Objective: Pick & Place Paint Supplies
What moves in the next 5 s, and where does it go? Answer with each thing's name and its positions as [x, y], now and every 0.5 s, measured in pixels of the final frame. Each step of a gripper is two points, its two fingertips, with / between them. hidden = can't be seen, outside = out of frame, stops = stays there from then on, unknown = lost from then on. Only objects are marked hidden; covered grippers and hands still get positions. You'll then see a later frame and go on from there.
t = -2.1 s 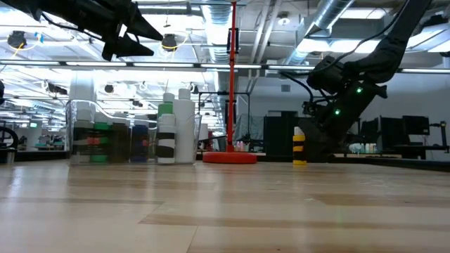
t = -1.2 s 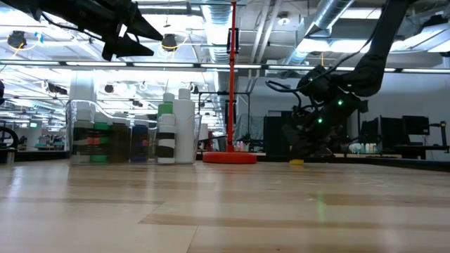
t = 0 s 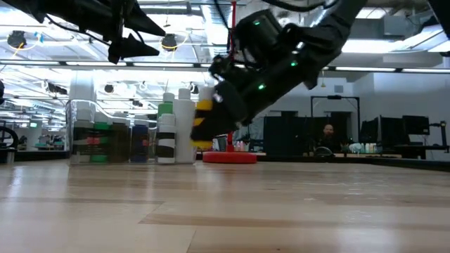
yellow paint bottle with black bands: [204, 118] [191, 136] [191, 139] [191, 139] [191, 139] [191, 139] [191, 139] [191, 104] [190, 44] [168, 76] [146, 108]
robot's left gripper: [160, 53]/[165, 36] [161, 52]/[165, 33] [162, 47]/[163, 27] [187, 49]/[183, 30] [206, 86]/[201, 73] [205, 118]/[201, 112] [205, 119]/[202, 115] [204, 113]/[203, 110] [194, 31]/[195, 25] [150, 67]/[154, 65] [149, 93]/[153, 90]
robot's right gripper: [194, 136]/[197, 136] [179, 159]/[184, 158] [188, 126]/[196, 129] [261, 57]/[260, 70] [269, 56]/[270, 68] [267, 63]/[268, 74] stops

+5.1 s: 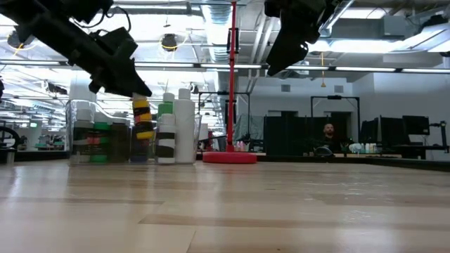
yellow paint bottle with black bands: [142, 115] [145, 126] [146, 137] stops
robot's left gripper: [147, 97]/[151, 95] [152, 115]/[156, 114] [152, 116]/[158, 114] [161, 101]/[170, 95] [164, 64]/[172, 51] [163, 60]/[171, 46] stops
robot's right gripper: [267, 64]/[268, 74] [267, 63]/[268, 74] [266, 63]/[268, 74] [280, 60]/[286, 73] [426, 64]/[441, 69] outside outside outside outside outside outside

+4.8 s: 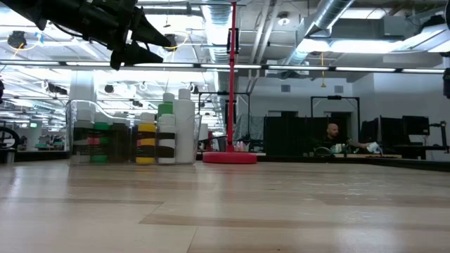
red paint bottle with black bands: hidden [437, 142] [390, 138] [296, 100] [222, 64] [200, 62] [200, 63] [201, 65] [201, 66] [184, 69] [147, 90]
robot's left gripper: [164, 60]/[171, 46] [164, 60]/[171, 46] [165, 59]/[172, 42] [172, 36]/[169, 12] [182, 39]/[179, 18] [187, 50]/[182, 31] [191, 54]/[186, 37] [191, 49]/[188, 39] [192, 55]/[191, 49] [183, 56]/[184, 50] [135, 70]/[137, 67]
robot's right gripper: outside outside [429, 175]/[433, 174] [287, 111]/[290, 113] [220, 72]/[223, 76] [201, 75]/[205, 78] [201, 76]/[205, 78] [201, 77]/[205, 79] [203, 81]/[208, 84] [246, 77]/[248, 81] [280, 98]/[281, 102]

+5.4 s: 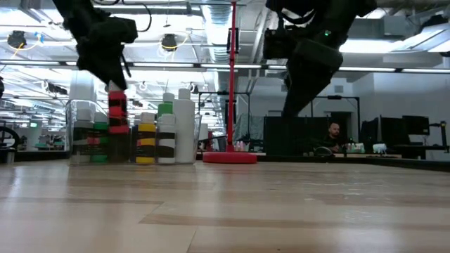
red paint bottle with black bands: [117, 106] [121, 126] [120, 135] [127, 136] stops
robot's left gripper: [122, 90]/[125, 88] [124, 109]/[127, 108] [125, 120]/[128, 118] [132, 118]/[138, 113] [152, 71]/[159, 51] outside outside [117, 8]/outside [121, 50]/[116, 31] [121, 55]/[111, 35] [122, 56]/[114, 37]
robot's right gripper: [283, 121]/[283, 122] [280, 123]/[280, 124] [277, 121]/[279, 123] [274, 113]/[276, 119] [269, 16]/[271, 35] outside outside outside outside outside/[364, 19] [388, 24]/[359, 48]

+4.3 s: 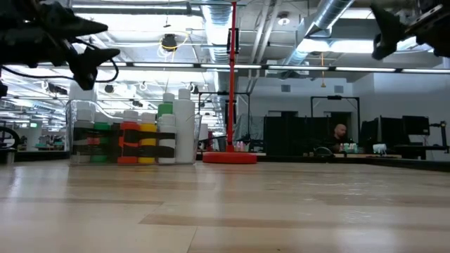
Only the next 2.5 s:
robot's right gripper: outside/[374, 2] [389, 10]/[359, 35] [384, 36]/[357, 60] stops

